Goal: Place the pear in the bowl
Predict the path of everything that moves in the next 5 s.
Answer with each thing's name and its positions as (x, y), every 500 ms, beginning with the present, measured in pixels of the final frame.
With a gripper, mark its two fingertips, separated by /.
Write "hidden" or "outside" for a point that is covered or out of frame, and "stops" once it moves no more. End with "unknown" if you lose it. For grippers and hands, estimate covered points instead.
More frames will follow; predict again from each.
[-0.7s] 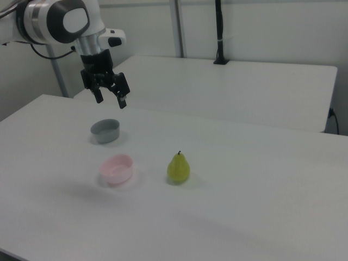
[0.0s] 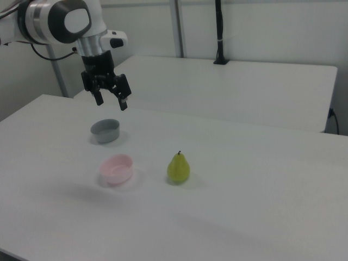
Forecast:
green pear: (178, 168) (178, 168) (178, 168) (178, 168) (176, 160) (169, 141) (151, 132) (114, 140) (109, 148) (112, 156) (114, 164)
gripper: (124, 109)/(102, 105) (152, 117)/(126, 115) (175, 151)/(151, 148) (188, 168)/(166, 162) (188, 172)/(172, 166) (189, 163)/(173, 157) (153, 122)/(137, 117) (117, 138)/(100, 135) (123, 156)/(107, 153) (124, 162)/(108, 159) (124, 166)/(108, 162)

